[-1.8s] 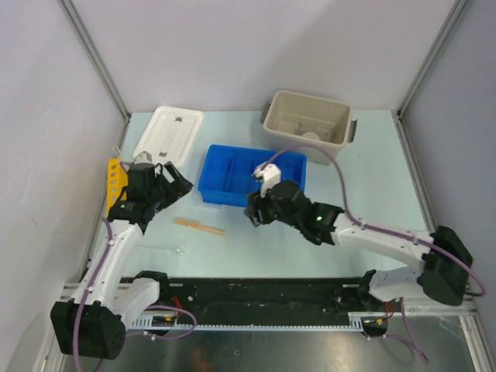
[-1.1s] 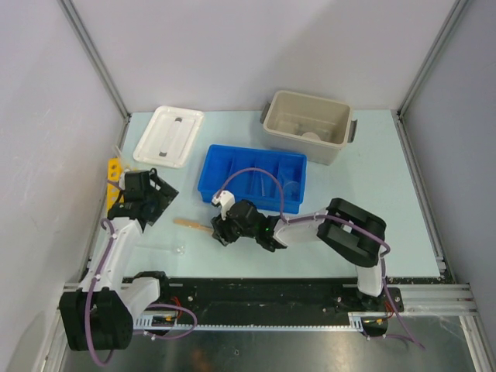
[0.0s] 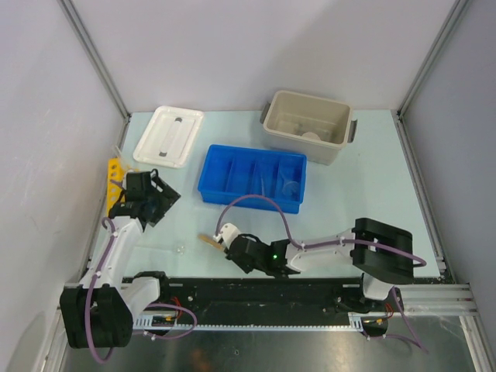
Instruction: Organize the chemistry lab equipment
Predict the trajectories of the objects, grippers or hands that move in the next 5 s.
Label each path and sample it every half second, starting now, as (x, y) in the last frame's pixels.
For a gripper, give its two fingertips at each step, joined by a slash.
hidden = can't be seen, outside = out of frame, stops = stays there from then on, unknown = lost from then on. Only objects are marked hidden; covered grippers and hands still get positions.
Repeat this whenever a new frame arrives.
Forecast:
wooden test tube clamp: (220, 247) (225, 248) (226, 250) (231, 252) (269, 193) (318, 127) (325, 120) (319, 123) (315, 126) hidden hidden
robot's left gripper: (162, 213)/(177, 197) (173, 213)/(190, 198) (177, 211)/(195, 197) (184, 211)/(201, 198) (207, 204)/(222, 198) (210, 205)/(224, 201) stops
robot's right gripper: (237, 258)/(239, 256) (231, 251)/(240, 241) (216, 248)/(223, 239) (221, 245)/(221, 244) (254, 183)/(255, 183) (315, 112)/(316, 112) (323, 115)/(324, 115) (312, 114)/(313, 114) (301, 119)/(301, 119) (297, 128)/(298, 127) (297, 127)/(305, 118)

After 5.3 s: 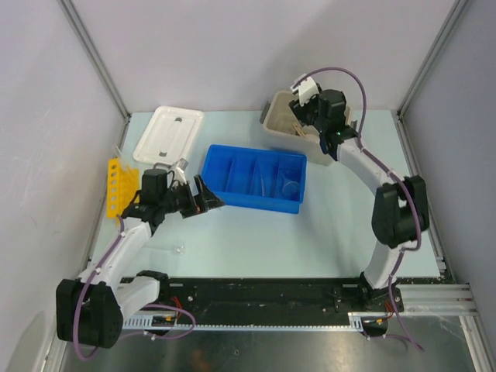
robot's left gripper: (207, 209)/(223, 203) (170, 210)/(189, 195) (161, 243)/(173, 222) (169, 255)/(177, 237) (172, 258)/(179, 242) (173, 259)/(179, 245) (177, 256)/(181, 248) (177, 246)/(181, 239) (177, 223)/(182, 217) (191, 201)/(198, 198) (218, 176)/(225, 177)
robot's right gripper: (298, 109)/(310, 99) (259, 160)/(270, 155) (242, 202)/(253, 195) (243, 202)/(254, 194) (245, 201)/(257, 193) (246, 199)/(258, 191) (247, 199)/(259, 191) (247, 198)/(260, 190) (249, 197)/(262, 189) (256, 193)/(282, 180) (282, 186)/(311, 177)

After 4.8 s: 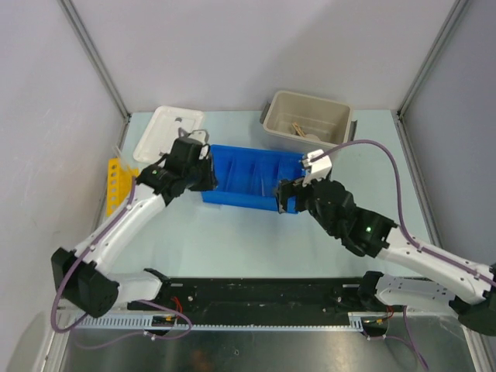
robot's left gripper: (208, 182)/(216, 182) (226, 176)/(233, 178) (231, 181)/(237, 184) (233, 185)/(239, 189) (234, 187)/(240, 191) (233, 188)/(240, 192) (233, 188)/(241, 193) (223, 166)/(237, 172) (168, 177)/(186, 163) (180, 208)/(186, 190) (185, 219)/(190, 204)
robot's right gripper: (274, 189)/(302, 178) (291, 184)/(320, 176) (292, 187)/(321, 178) (292, 187)/(321, 179) (293, 187)/(323, 179) (297, 185)/(326, 178) (302, 183)/(331, 177) (301, 183)/(330, 177) (297, 185)/(325, 179) stops

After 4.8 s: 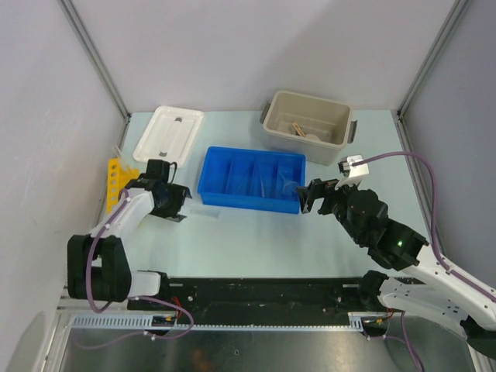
clear test tube: (205, 212) (205, 212) (204, 213) (203, 214) (200, 226) (202, 226) (205, 225) (208, 225) (213, 222) (215, 218) (217, 216)
robot's left gripper: (184, 215)/(188, 199) (189, 223)/(193, 209) (190, 219)/(193, 210) (189, 213)/(191, 210) (187, 223)/(189, 220) (195, 223)/(197, 220) (199, 221)/(201, 219) (200, 221)/(204, 218) (201, 222)/(217, 216) (207, 219)/(221, 213) (209, 219)/(219, 215)
robot's right gripper: (298, 187)/(327, 181) (297, 188)/(326, 182) (295, 188)/(323, 182) (287, 192)/(315, 184) (253, 211)/(276, 198) (219, 240)/(232, 224) (207, 240)/(216, 228) (209, 234)/(212, 230) (214, 231)/(217, 227) (220, 227)/(223, 223) (220, 228)/(223, 224)

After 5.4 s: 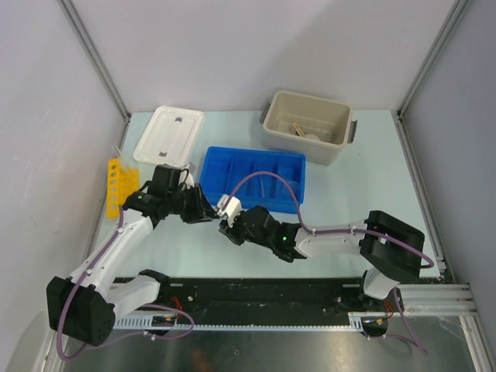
clear test tube: (217, 216) (214, 209) (182, 174) hidden hidden hidden hidden hidden hidden hidden hidden
robot's left gripper: (213, 218)/(216, 216) (210, 211)/(214, 210) (176, 168)/(181, 166) (124, 161)/(128, 158) (112, 169)/(116, 166) (111, 171)/(114, 168) (114, 173)/(117, 170) (117, 176)/(120, 173) (115, 177)/(124, 171) (117, 159)/(140, 145) (208, 156)/(230, 164)
robot's right gripper: (220, 228)/(223, 223) (215, 235)/(231, 212) (220, 237)/(236, 212) (240, 240)/(257, 215) (249, 240)/(264, 214) (252, 240)/(268, 213) (253, 240)/(269, 214) (256, 238)/(272, 213) (261, 234)/(278, 209) (268, 218)/(290, 205) (297, 196)/(324, 193)

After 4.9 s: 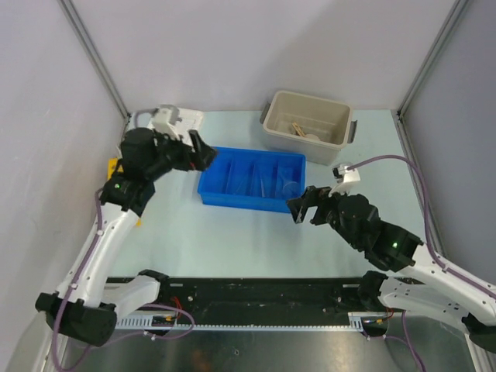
white plastic lid: (169, 136) (169, 136) (169, 136) (169, 136) (169, 136) (169, 136) (168, 136) (170, 126) (191, 117) (197, 135) (197, 139)
robot's left gripper: (193, 147)/(216, 150) (209, 176)/(229, 189) (206, 173)/(227, 186) (196, 160)/(221, 166) (167, 130)/(184, 127) (183, 151)/(190, 150) (189, 153)/(189, 153) (191, 127)/(191, 127) (198, 98)/(198, 98) (207, 124)/(207, 124) (210, 133)/(210, 133)
robot's right gripper: (288, 200)/(314, 196) (315, 195)/(342, 194) (315, 196)/(343, 195) (314, 185)/(343, 186) (301, 188)/(329, 183) (301, 183)/(330, 178) (301, 181)/(330, 176) (292, 177)/(320, 173) (286, 151)/(313, 147) (287, 153)/(312, 148) (258, 165)/(280, 151)

